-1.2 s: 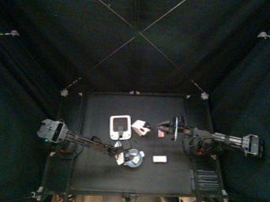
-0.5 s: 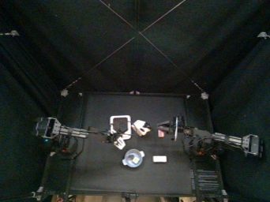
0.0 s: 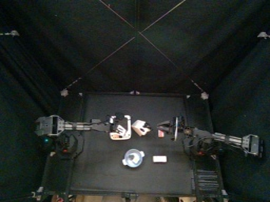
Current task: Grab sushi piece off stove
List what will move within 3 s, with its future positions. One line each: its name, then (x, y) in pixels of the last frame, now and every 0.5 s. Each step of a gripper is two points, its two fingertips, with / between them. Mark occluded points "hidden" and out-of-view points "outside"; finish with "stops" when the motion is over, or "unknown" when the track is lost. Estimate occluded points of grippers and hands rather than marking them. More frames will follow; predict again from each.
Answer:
robot's left gripper: (120, 128)/(127, 132) (119, 125)/(126, 129) (119, 125)/(126, 128) (119, 125)/(126, 128) (119, 124)/(125, 127) (119, 123)/(126, 126) (118, 120)/(124, 126)

